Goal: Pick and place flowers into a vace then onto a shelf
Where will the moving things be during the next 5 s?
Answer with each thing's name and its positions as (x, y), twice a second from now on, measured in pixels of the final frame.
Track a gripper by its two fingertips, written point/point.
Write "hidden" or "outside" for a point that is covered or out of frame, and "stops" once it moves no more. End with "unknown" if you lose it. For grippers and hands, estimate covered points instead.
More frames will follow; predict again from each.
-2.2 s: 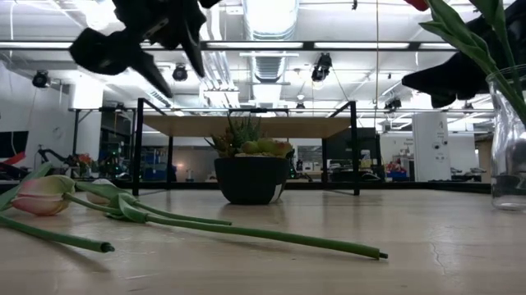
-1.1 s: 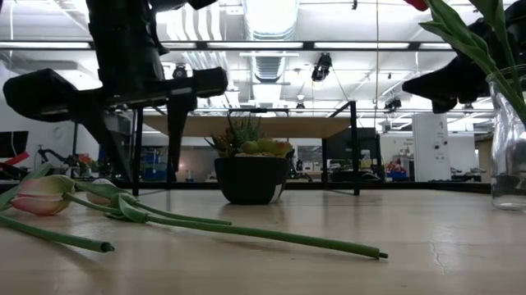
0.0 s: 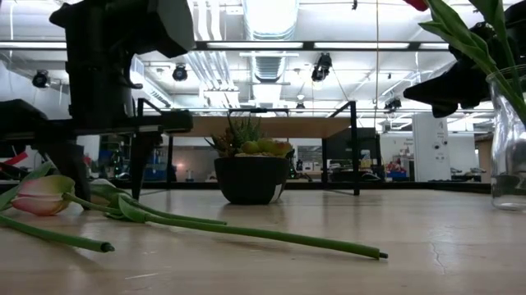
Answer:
white tulip: (146, 206) (138, 206) (115, 206) (160, 165) (159, 62) hidden hidden hidden hidden hidden hidden
pink tulip: (160, 218) (160, 218) (53, 207) (26, 205) stops
dark purple tulip: (25, 225) (25, 225) (18, 195) (16, 187) stops
robot's left gripper: (93, 215)/(132, 211) (116, 211)/(131, 209) (127, 208)/(128, 208) (176, 144)/(176, 144) (186, 27)/(186, 27) outside outside outside outside outside outside
robot's right gripper: (404, 93)/(403, 94) (404, 93)/(403, 94) (404, 93)/(403, 94) (404, 93)/(403, 93) (403, 88)/(402, 89) (403, 87)/(402, 88) (402, 81)/(402, 83) stops

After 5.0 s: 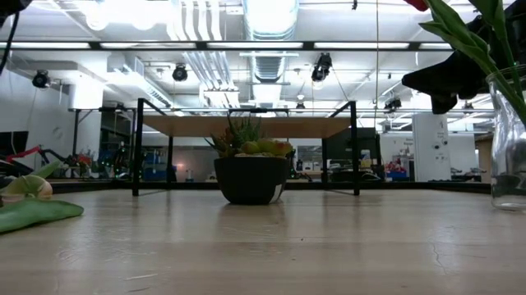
robot's left gripper: outside outside outside outside outside outside outside outside outside (213, 26)/(226, 6) (188, 91)/(209, 74)

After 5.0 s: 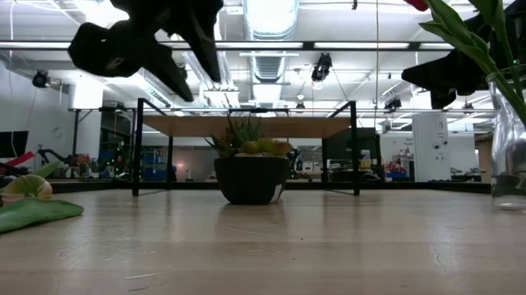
pink tulip: (26, 205) (26, 205) (26, 205) (28, 207) (29, 208) (48, 206) (76, 175) (81, 65) hidden hidden hidden
dark purple tulip: (16, 187) (16, 187) (16, 187) hidden hidden hidden (35, 197) stops
robot's left gripper: (188, 91)/(209, 74) (114, 130)/(141, 118) (35, 162)/(65, 157) outside/(31, 205) outside/(15, 233) (21, 228)/(22, 228) (96, 159)/(97, 159) (177, 12)/(177, 12) outside outside outside

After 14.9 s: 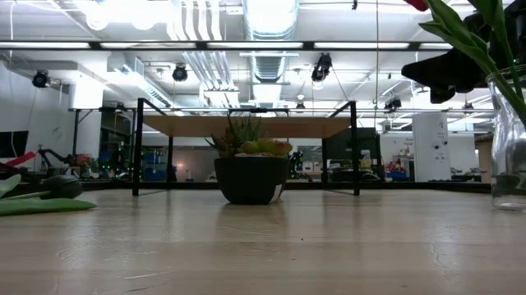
dark purple tulip: (35, 197) (35, 197) (35, 197) (35, 198) (35, 198) (36, 199) (39, 199) (65, 179) (116, 127) hidden hidden
robot's left gripper: outside outside (223, 22)/(240, 7) (161, 103)/(185, 94) (75, 154)/(103, 155) (13, 181)/(45, 187) outside/(28, 212) (43, 201)/(44, 201) (149, 125)/(149, 125) outside outside

